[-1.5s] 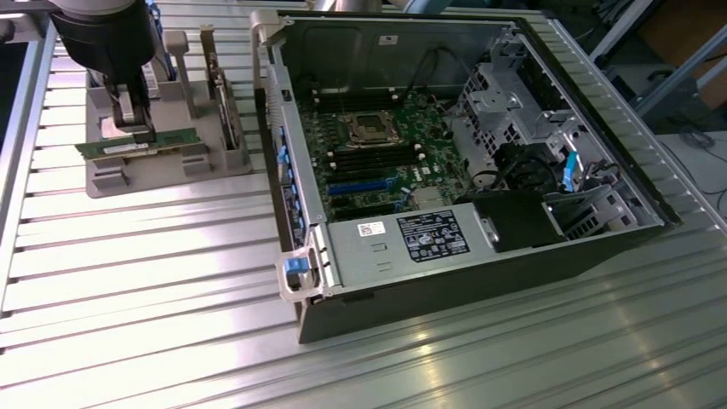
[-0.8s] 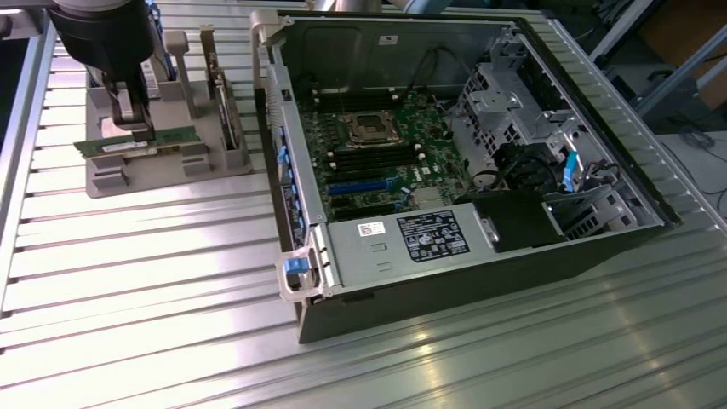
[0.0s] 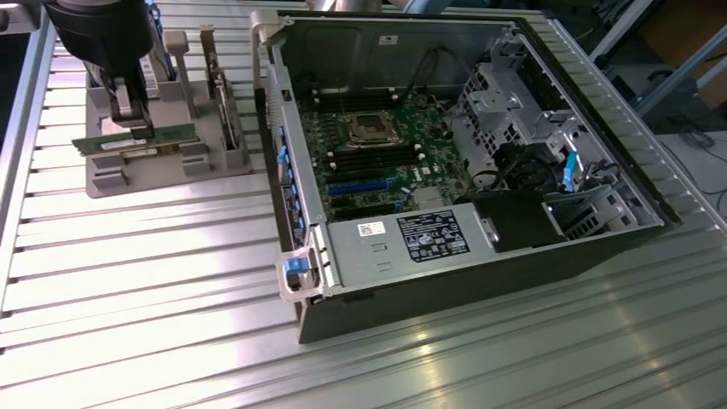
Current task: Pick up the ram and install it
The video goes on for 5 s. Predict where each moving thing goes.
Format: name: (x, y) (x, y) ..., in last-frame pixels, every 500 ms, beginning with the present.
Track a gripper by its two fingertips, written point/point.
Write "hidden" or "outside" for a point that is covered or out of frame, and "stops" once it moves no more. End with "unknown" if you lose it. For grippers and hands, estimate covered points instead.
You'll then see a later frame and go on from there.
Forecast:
green RAM stick: (135, 140) (134, 138) (133, 136) (132, 134) (131, 133) (130, 131) (129, 129) (128, 127) (127, 125) stops
black robot gripper: (142, 136)/(141, 131) (141, 135)/(140, 129) (140, 133)/(139, 127) (139, 131)/(138, 125) (138, 129)/(137, 123) (138, 127)/(137, 122) (137, 126)/(136, 120) (136, 124)/(135, 118) stops

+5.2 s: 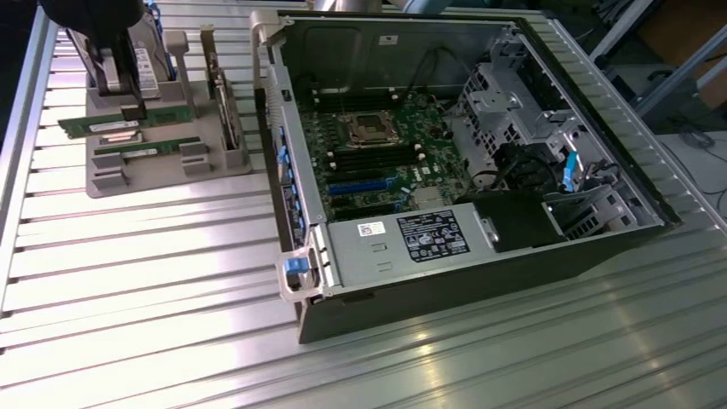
green RAM stick: (125, 122) (124, 119) (123, 117) (122, 115) (121, 113) (119, 111) (118, 109) (117, 106) (116, 104) stops
black robot gripper: (134, 118)/(133, 112) (133, 117)/(132, 111) (132, 115)/(131, 109) (132, 112)/(131, 107) (131, 110)/(130, 104) (130, 108)/(129, 102) (129, 106)/(128, 100) (128, 103)/(126, 97) (127, 101)/(126, 95) stops

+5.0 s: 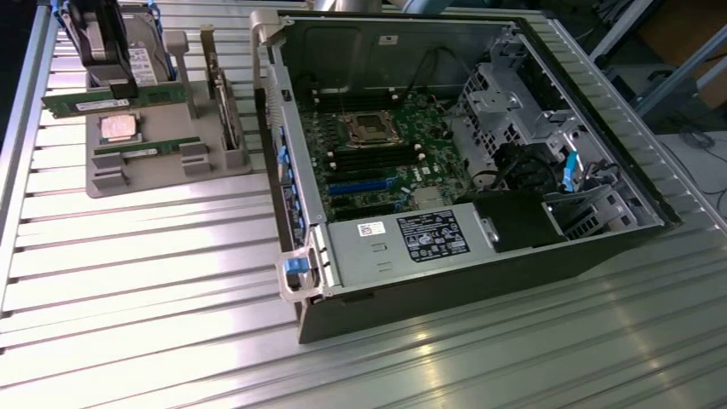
green RAM stick: (115, 100) (114, 98) (112, 97) (111, 94) (110, 92) (109, 90) (107, 86) (106, 83) (104, 80) (103, 77) (101, 74)
black robot gripper: (125, 97)/(124, 91) (124, 95)/(123, 89) (123, 93)/(122, 87) (122, 91)/(121, 85) (120, 88)/(119, 83) (120, 87)/(119, 81) (118, 83)/(117, 77) (117, 79)/(116, 73) (116, 76)/(114, 70) (114, 73)/(113, 68) (113, 70)/(112, 65)

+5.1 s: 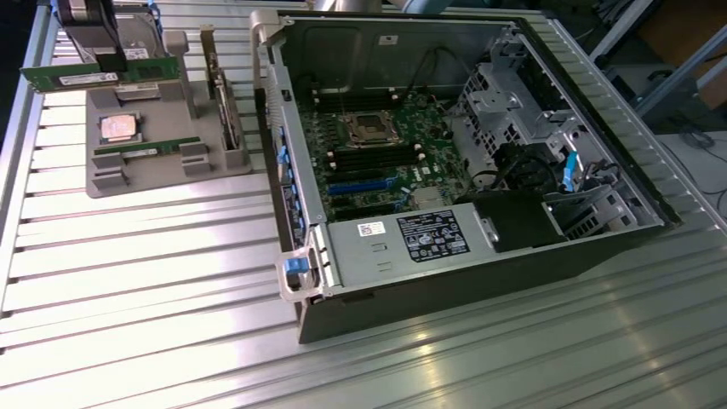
green RAM stick: (101, 74) (99, 70) (94, 61) (89, 50) (84, 40) (91, 40) (103, 40) (122, 40) (138, 39) (151, 39) (161, 39)
black robot gripper: (112, 69)/(111, 65) (110, 65)/(109, 61) (106, 56)/(105, 52) (101, 45)/(100, 40) (97, 34)/(97, 30) (104, 34)/(104, 30) (115, 34)/(115, 30) (134, 34)/(134, 30) (150, 34)/(150, 30) (164, 34)/(164, 30) (174, 34)/(174, 30)

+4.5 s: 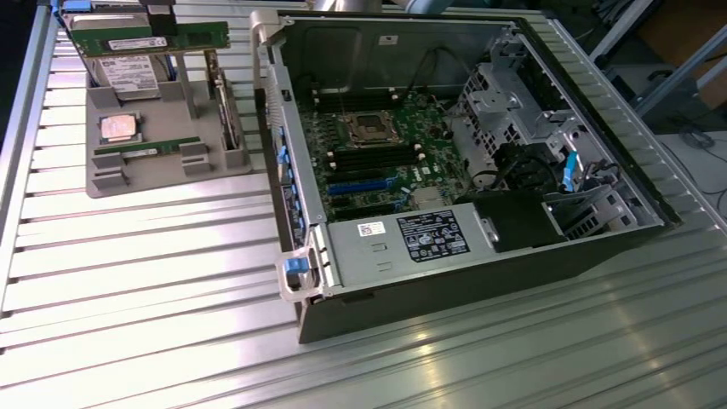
green RAM stick: (151, 39) (161, 39) (171, 39) (181, 39) (191, 39) (199, 39) (205, 39) (211, 39) (218, 39) (227, 40) (237, 40)
black robot gripper: (164, 34)/(164, 30) (174, 34)/(174, 30) (184, 34)/(184, 30) (194, 34)/(194, 30) (204, 34)/(204, 30) (212, 34)/(212, 30) (218, 34)/(218, 30) (224, 34)/(224, 30) (231, 34)/(231, 30) (239, 34)/(239, 30) (249, 34)/(249, 30)

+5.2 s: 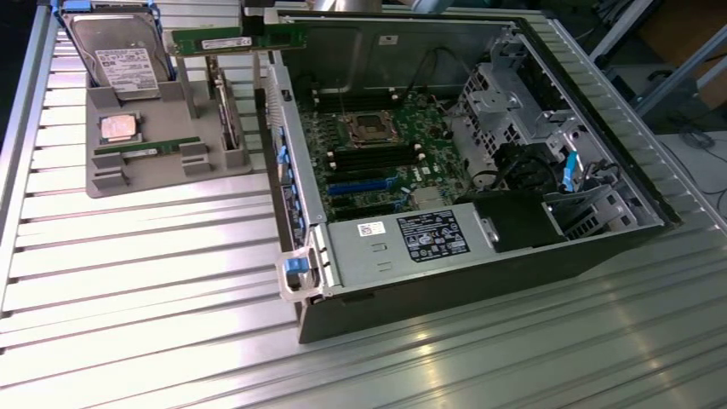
green RAM stick: (241, 40) (246, 40) (250, 40) (254, 40) (258, 40) (267, 40) (276, 40) (286, 40) (295, 40) (305, 40) (315, 40)
black robot gripper: (253, 34)/(253, 30) (258, 34)/(258, 30) (263, 34)/(263, 30) (267, 34)/(267, 30) (272, 34)/(272, 30) (281, 34)/(281, 30) (290, 34)/(290, 30) (299, 35)/(299, 30) (309, 35)/(308, 30) (319, 35)/(318, 31) (329, 35)/(328, 31)

